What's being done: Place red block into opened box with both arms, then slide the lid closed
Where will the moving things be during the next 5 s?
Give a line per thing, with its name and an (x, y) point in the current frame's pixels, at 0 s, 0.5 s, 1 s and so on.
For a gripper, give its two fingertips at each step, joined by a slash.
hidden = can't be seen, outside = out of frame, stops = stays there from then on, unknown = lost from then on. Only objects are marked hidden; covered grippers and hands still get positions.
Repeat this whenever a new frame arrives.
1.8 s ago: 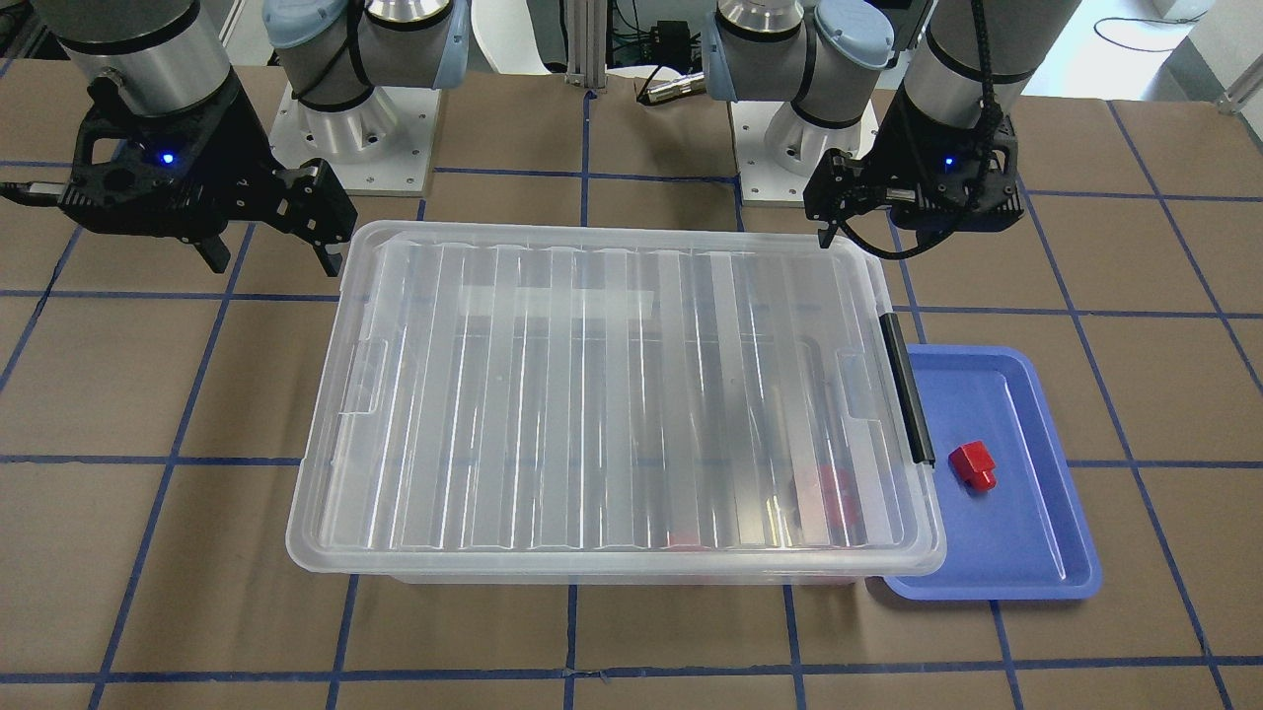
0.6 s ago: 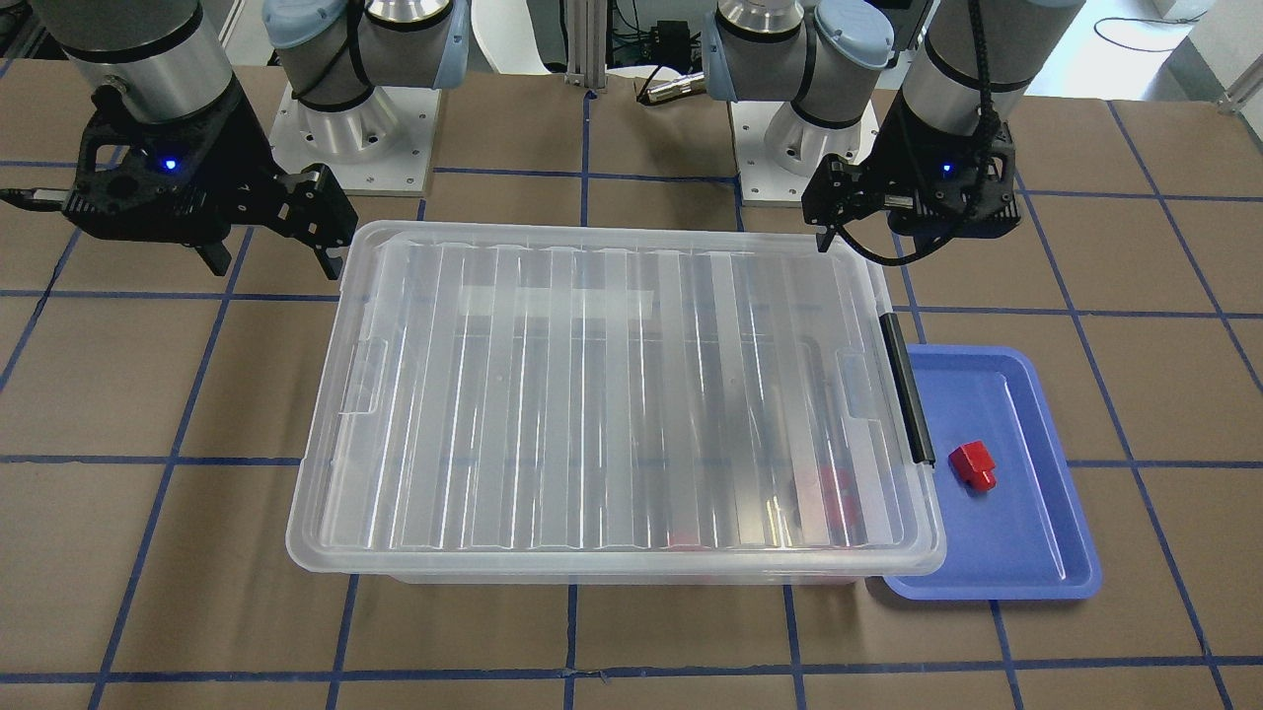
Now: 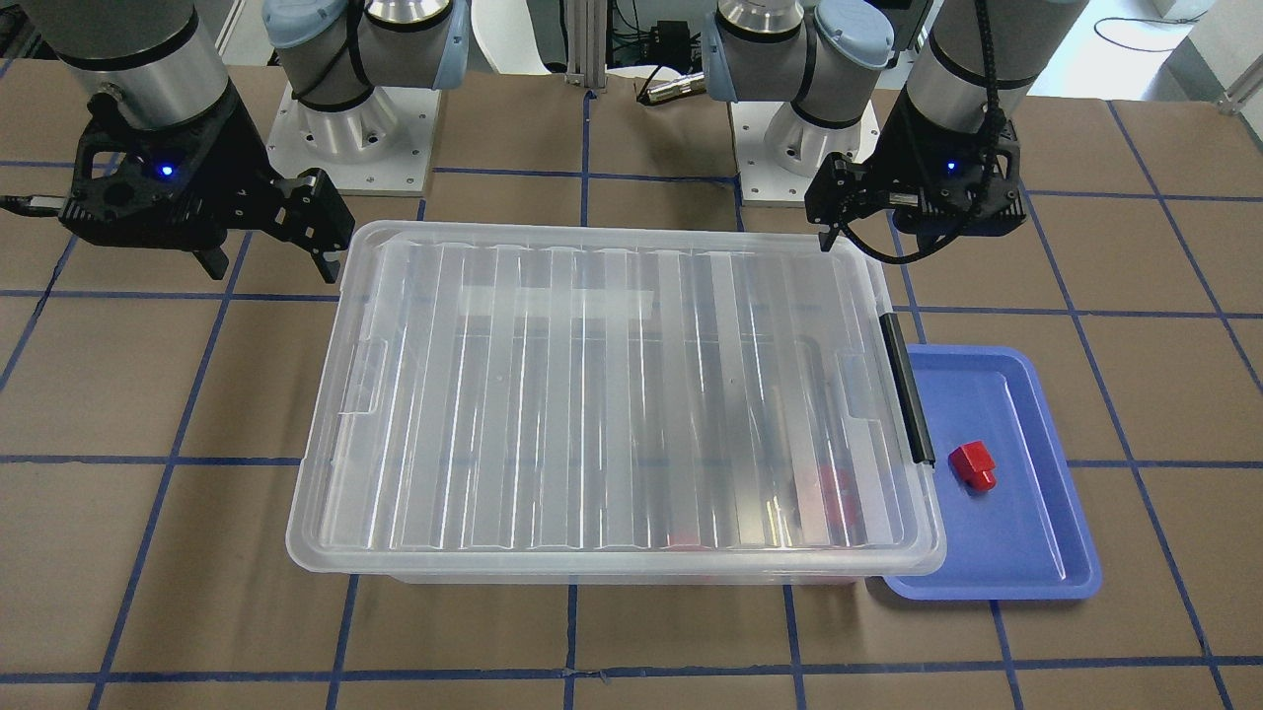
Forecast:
red block: (973, 465) (973, 465) (973, 465) (973, 465) (973, 465) (973, 465) (993, 464) (1022, 463) (1050, 462) (991, 443) (926, 423)
clear plastic lid: (616, 394) (616, 394) (616, 394) (602, 394) (575, 393) (548, 393) (524, 392) (502, 391) (479, 391) (458, 389) (437, 388)
robot's left gripper: (919, 253)/(829, 251) (1020, 277)/(932, 276) (1091, 325)/(1013, 332) (1061, 411)/(993, 419) (1030, 446)/(966, 454) (1010, 458)/(950, 466) (992, 461)/(950, 466) (999, 465)/(974, 467) (1063, 439)/(1033, 441) (1023, 384)/(988, 384) (901, 380)/(868, 380)
robot's right gripper: (327, 280)/(225, 277) (352, 369)/(260, 368) (361, 399)/(272, 400) (352, 405)/(263, 408) (318, 408)/(228, 412) (279, 410)/(188, 415) (243, 410)/(151, 415) (215, 409)/(122, 414) (187, 407)/(94, 413) (158, 402)/(63, 411) (142, 399)/(45, 408)

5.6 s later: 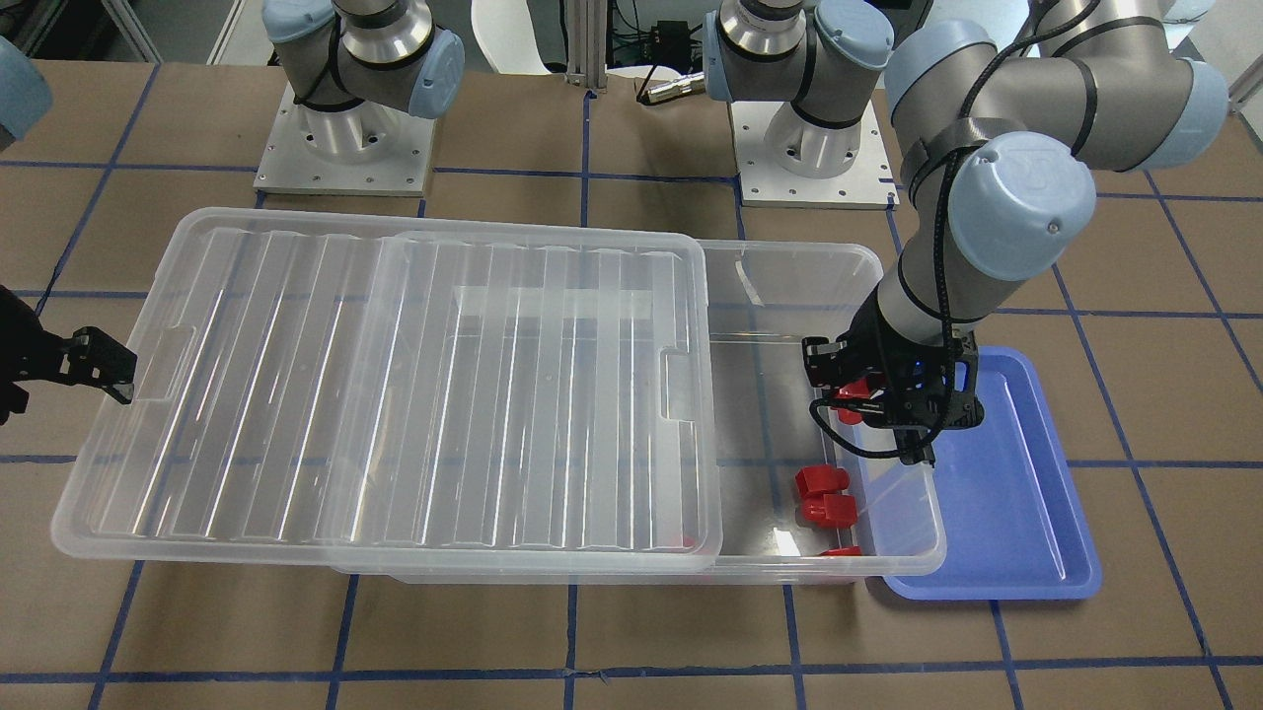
red block: (853, 400) (817, 429) (801, 440) (787, 449) (774, 458) (768, 456) stops
robot's left gripper: (845, 399)/(815, 399) (822, 424)/(794, 423) (803, 443)/(776, 442) (786, 451)/(760, 450) (778, 450)/(753, 449) (778, 445)/(746, 444) (797, 439)/(735, 436) (826, 425)/(753, 420) (892, 369)/(803, 365) (918, 255)/(822, 252) (907, 238)/(815, 233)
robot's right gripper: (118, 393)/(20, 400) (104, 388)/(6, 394) (100, 382)/outside (112, 309)/(5, 311) (209, 262)/(101, 255) (287, 267)/(185, 255) (294, 269)/(192, 257) (292, 268)/(190, 256) (240, 265)/(135, 253) (50, 244)/outside outside

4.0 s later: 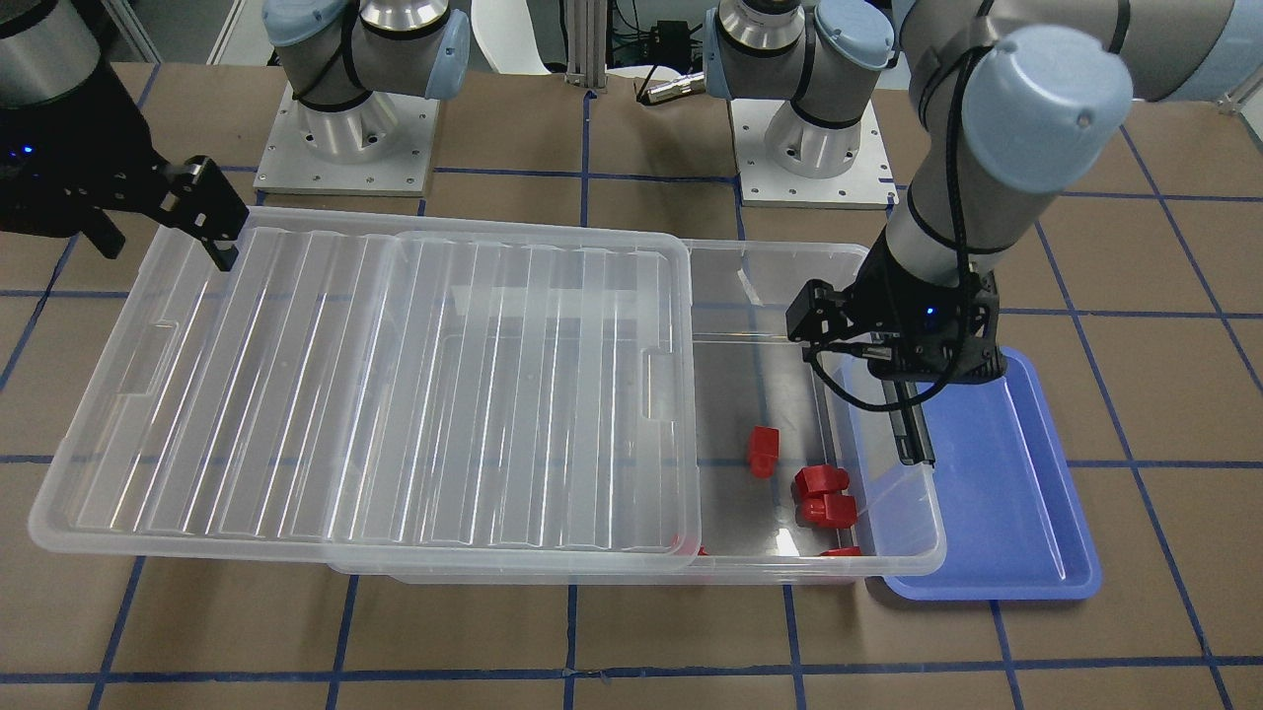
clear plastic lid: (393, 387) (393, 387) (393, 387) (393, 387) (419, 388) (487, 391) (539, 393) (571, 394) (603, 394) (614, 394) (614, 394)
robot's left gripper: (896, 361)/(806, 357) (918, 250)/(822, 247) (908, 238)/(815, 233) (917, 237)/(824, 230) (934, 237)/(842, 233) stops
robot's right gripper: (230, 264)/(125, 251) (35, 242)/outside outside (60, 347)/outside (105, 359)/(22, 350) (184, 375)/(101, 363) (249, 392)/(164, 378) (294, 397)/(210, 384) (303, 404)/(216, 393) (256, 382)/(158, 369) (257, 284)/(149, 272)

